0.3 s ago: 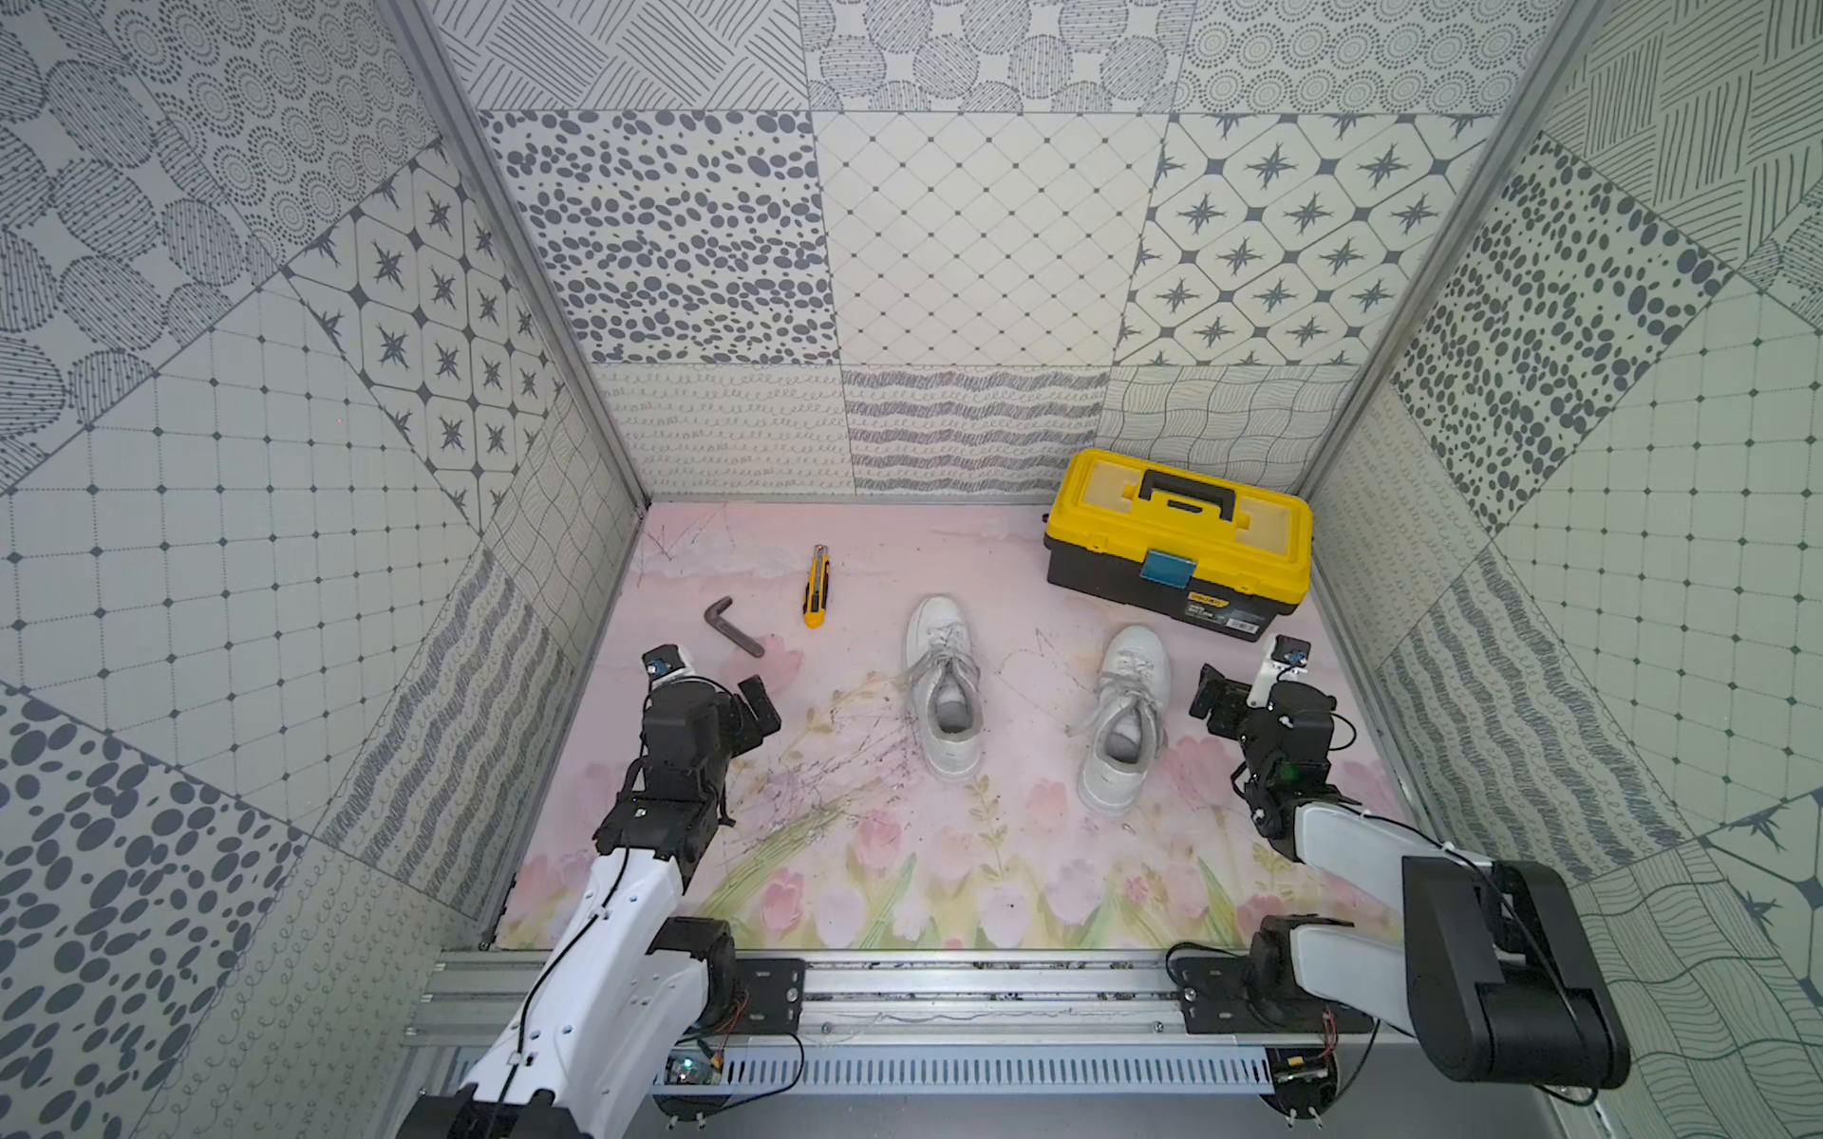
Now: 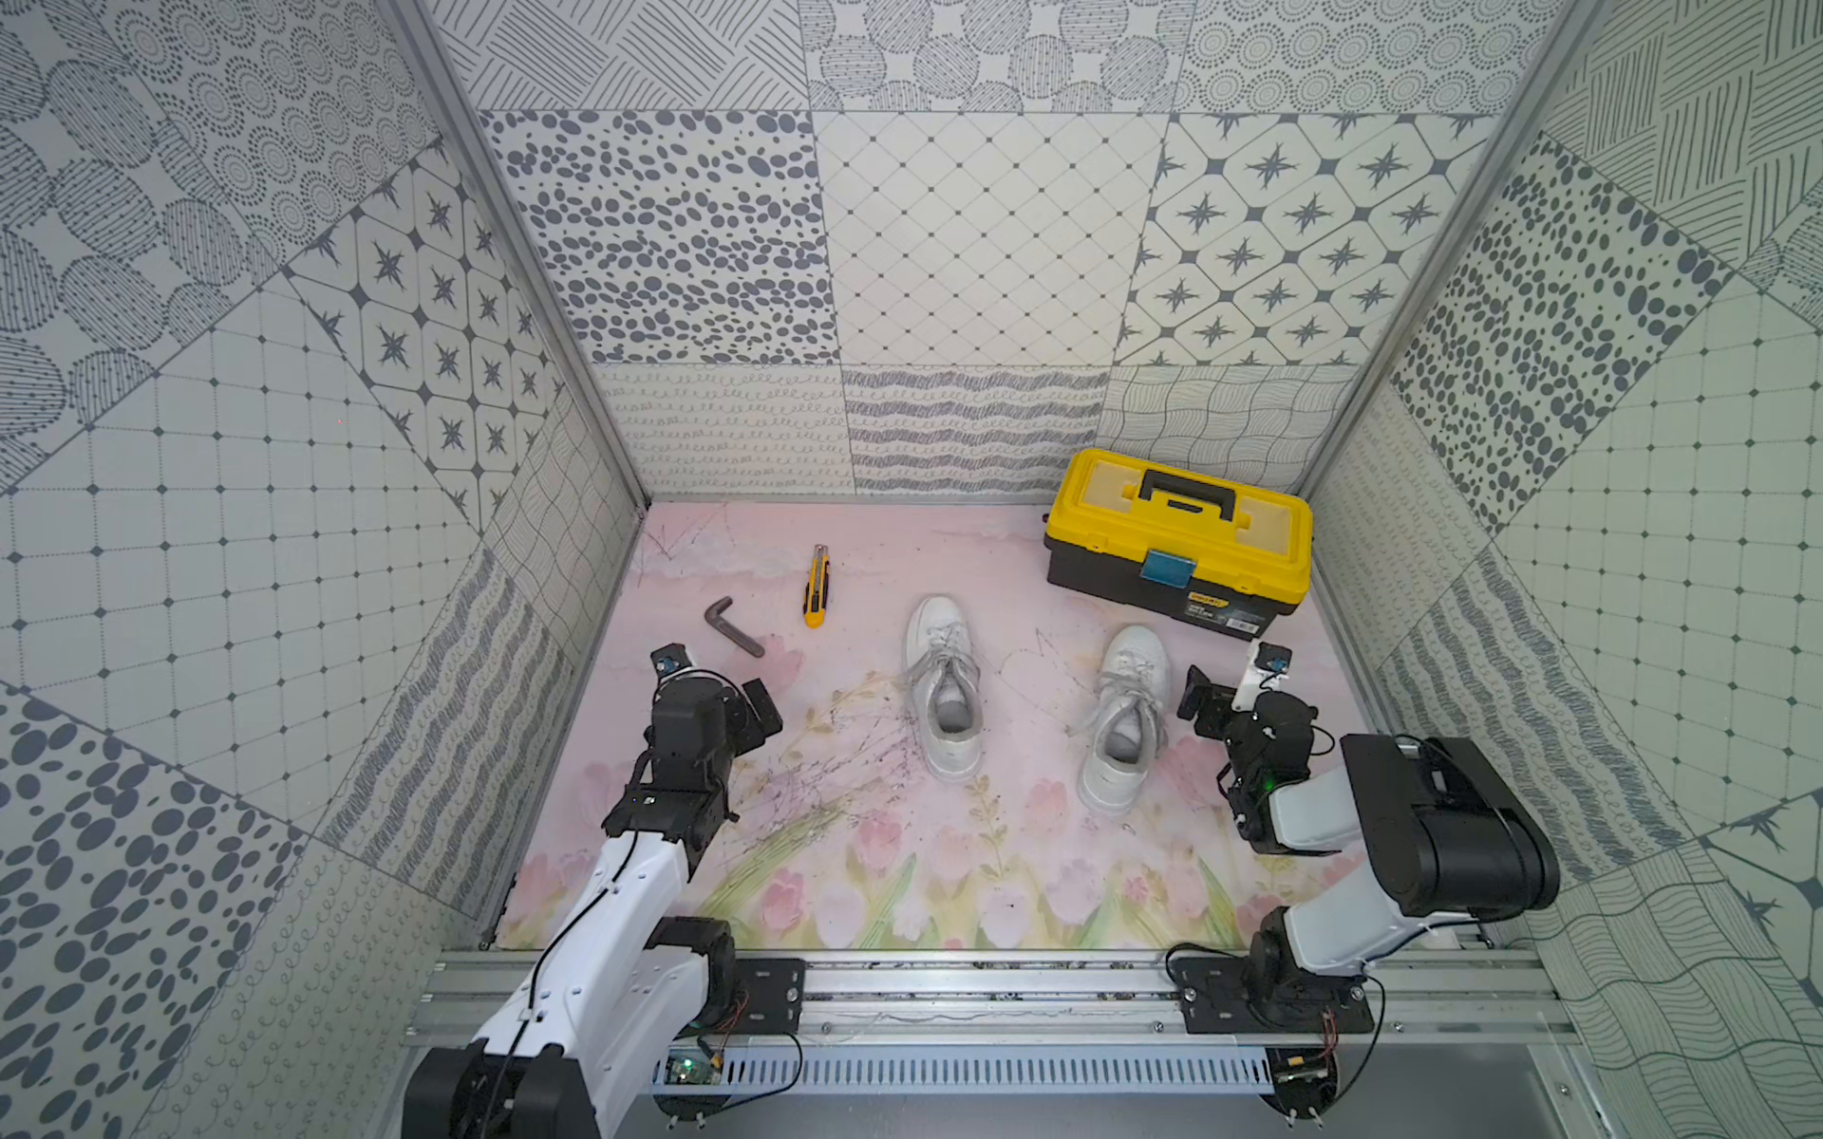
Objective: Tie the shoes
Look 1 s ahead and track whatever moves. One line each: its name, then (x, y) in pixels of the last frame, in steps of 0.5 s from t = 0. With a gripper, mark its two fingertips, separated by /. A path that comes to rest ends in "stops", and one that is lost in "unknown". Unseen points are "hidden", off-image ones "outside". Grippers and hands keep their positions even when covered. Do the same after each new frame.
robot's left gripper: (688, 716)/(756, 686) (728, 717)/(793, 701) (752, 690)/(814, 687)
robot's right gripper: (1193, 669)/(1257, 683) (1180, 637)/(1244, 645) (1179, 642)/(1243, 651)

